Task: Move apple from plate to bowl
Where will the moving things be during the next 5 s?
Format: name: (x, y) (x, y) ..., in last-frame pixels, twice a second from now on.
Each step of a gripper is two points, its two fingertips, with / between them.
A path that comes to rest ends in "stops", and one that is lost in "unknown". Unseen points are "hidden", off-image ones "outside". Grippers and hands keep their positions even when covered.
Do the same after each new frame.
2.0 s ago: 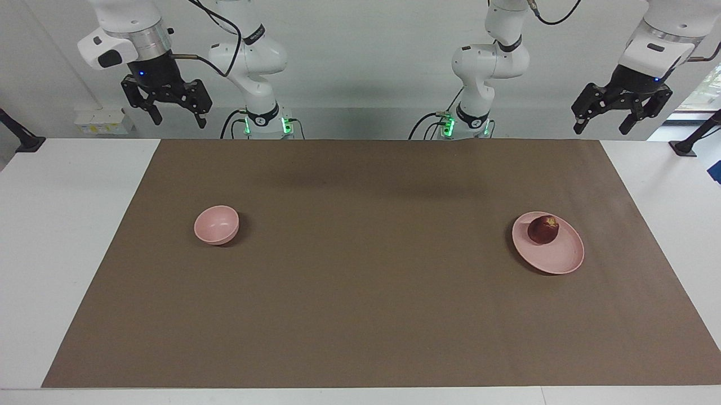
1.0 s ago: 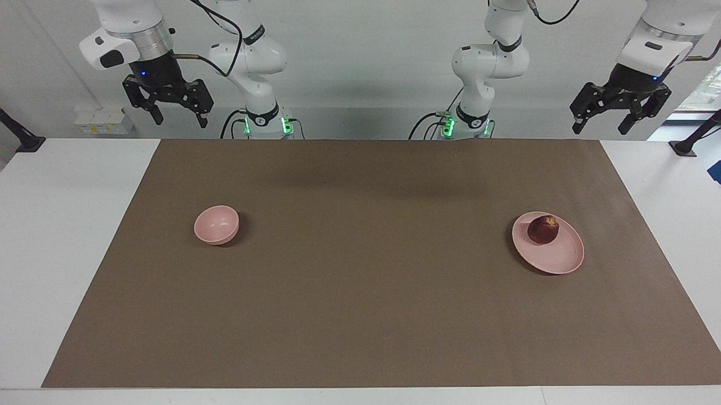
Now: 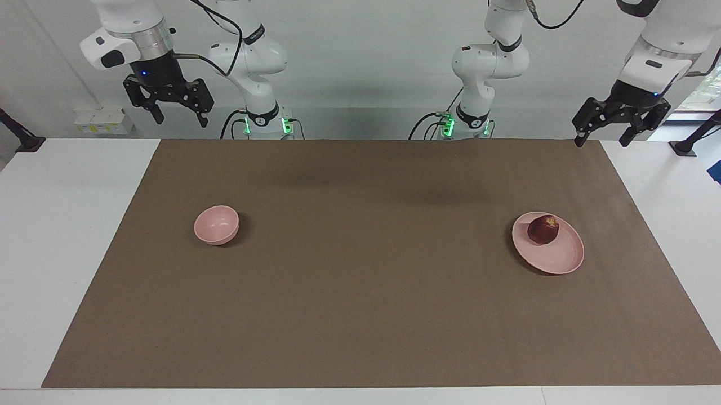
red apple: (543, 230) (543, 230) (543, 230) (543, 230) (544, 229) (545, 223) (527, 216) (491, 207) (455, 194) (426, 182) (406, 184)
robot's left gripper: (574, 166)/(614, 166) (555, 201)/(590, 202) (540, 222)/(572, 223) (534, 228)/(564, 230) (536, 229)/(558, 231) (541, 220)/(563, 222) (526, 212)/(546, 217) (492, 203)/(505, 212) (450, 183)/(463, 197) (418, 173)/(431, 188) (392, 173)/(407, 187)
robot's right gripper: (162, 121)/(204, 124) (163, 121)/(204, 124) (164, 121)/(205, 124) (164, 121)/(205, 124) (164, 121)/(205, 124) (163, 122)/(204, 124) (162, 122)/(204, 124) (162, 122)/(203, 124) (176, 132)/(216, 130) (254, 176)/(279, 178) (328, 183)/(337, 202)

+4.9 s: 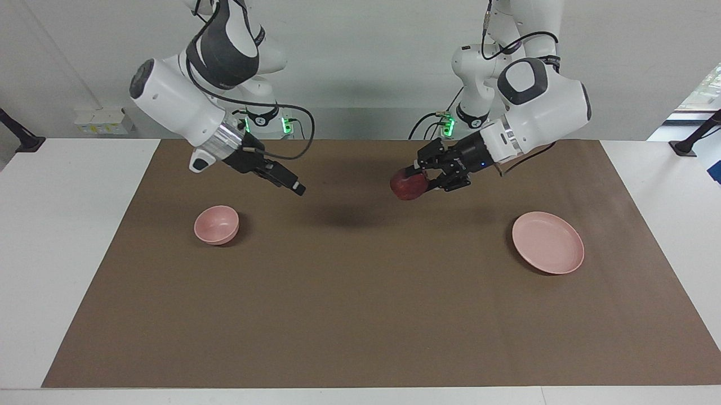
red apple: (409, 183) (387, 185) (383, 185) (382, 185) (380, 187) (350, 197) (272, 208) (220, 221) (210, 223) stops
robot's left gripper: (394, 173)/(409, 187) (385, 174)/(400, 189) (379, 174)/(395, 189) (376, 176)/(392, 190) (373, 174)/(395, 191) (378, 179)/(407, 197) (424, 202)/(458, 214) (467, 213)/(504, 220) (496, 177)/(537, 183) (532, 152)/(575, 155) (539, 148)/(580, 150)
robot's right gripper: (322, 184)/(333, 202) (356, 181)/(361, 205) (372, 178)/(376, 203) (377, 180)/(381, 199) (375, 183)/(379, 201) (350, 194)/(356, 210) (258, 209)/(271, 218) (204, 224)/(227, 223) (198, 226)/(222, 222) (202, 226)/(225, 222) (196, 228)/(229, 224)

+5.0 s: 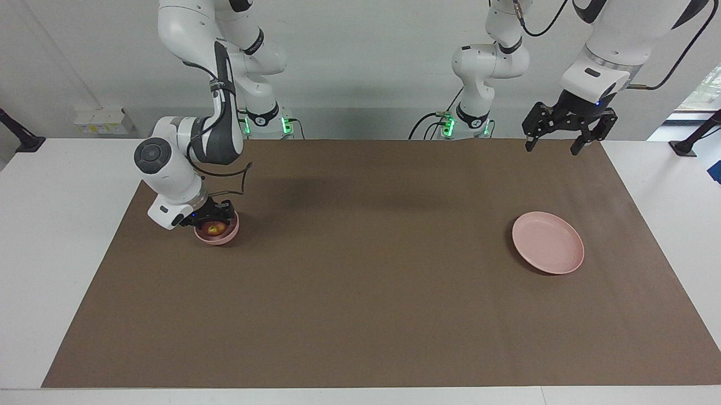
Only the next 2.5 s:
robot's left gripper: (538, 148)/(580, 150) (540, 148)/(581, 149) (553, 146)/(595, 148) (559, 144)/(600, 147) (564, 145)/(606, 146) (566, 145)/(607, 146)
robot's right gripper: (196, 228)/(229, 224) (195, 186)/(232, 189) (159, 127)/(200, 130) stops

